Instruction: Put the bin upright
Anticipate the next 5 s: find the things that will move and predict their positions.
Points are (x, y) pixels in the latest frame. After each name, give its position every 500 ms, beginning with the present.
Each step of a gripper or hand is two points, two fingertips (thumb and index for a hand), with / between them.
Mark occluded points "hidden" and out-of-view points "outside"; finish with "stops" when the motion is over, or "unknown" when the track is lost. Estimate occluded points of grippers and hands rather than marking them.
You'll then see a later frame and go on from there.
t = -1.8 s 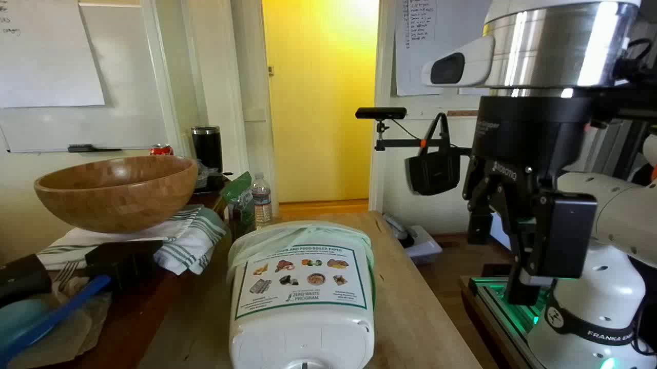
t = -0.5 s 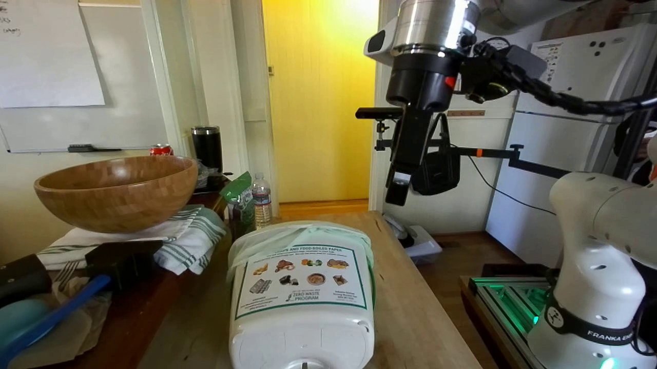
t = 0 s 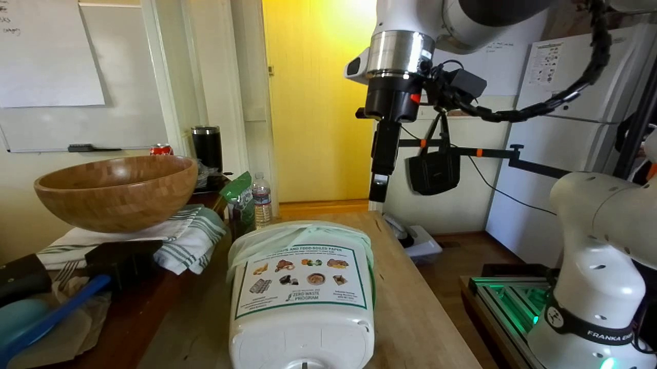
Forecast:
white compost bin with green lid: (302, 296) (302, 296) (302, 296) (302, 296) (302, 296) (302, 296) (302, 296) (302, 297) (301, 298) (301, 287) (302, 274)
gripper: (376, 191)/(376, 201) (376, 190)/(376, 201) (354, 179)/(354, 188) (334, 186)/(332, 194) (321, 204)/(319, 208) (318, 217)/(318, 212) (316, 225)/(315, 219) (309, 237)/(306, 230) (305, 248)/(302, 244) (297, 244)/(295, 243) (295, 240)/(293, 239)

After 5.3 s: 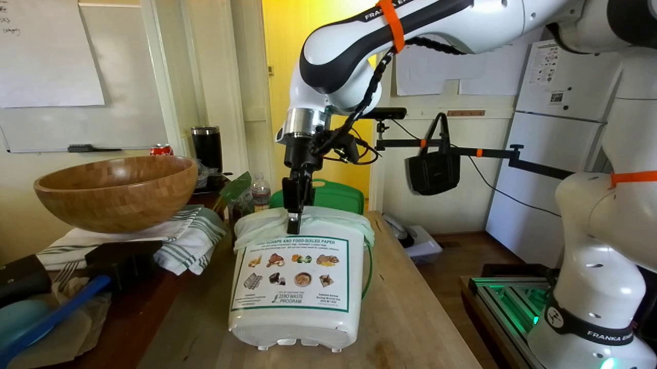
white compost bin with green lid: (302, 266) (316, 250) (330, 234) (331, 227) (330, 222) (329, 217) (329, 213) (329, 210) stops
gripper: (297, 234)/(295, 235) (308, 228)/(305, 230) (323, 227)/(321, 232) (334, 226)/(334, 232) (331, 232)/(331, 239) (328, 239)/(329, 247) (326, 230)/(329, 259) (316, 213)/(319, 253) (298, 190)/(296, 230) (296, 134)/(285, 165) (305, 67)/(286, 78)

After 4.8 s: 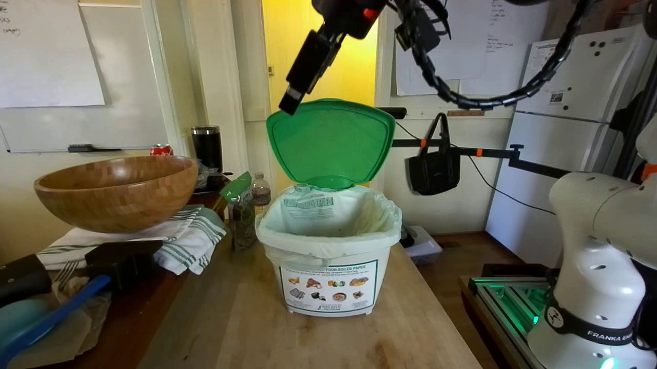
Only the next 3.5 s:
white compost bin with green lid: (330, 208) (330, 208) (330, 208) (330, 208) (330, 208) (330, 211) (328, 248) (328, 248)
human hand: outside (624, 101)/(625, 108) (612, 113)/(614, 124) (612, 118)/(606, 130) (619, 124)/(613, 137) (625, 132)/(618, 144) outside outside
gripper: (302, 88)/(286, 108) (307, 54)/(284, 56) (305, 61)/(290, 58) (297, 85)/(296, 85) (314, 106)/(314, 106) (314, 120)/(313, 120) (313, 139)/(313, 139) (327, 146)/(324, 148)

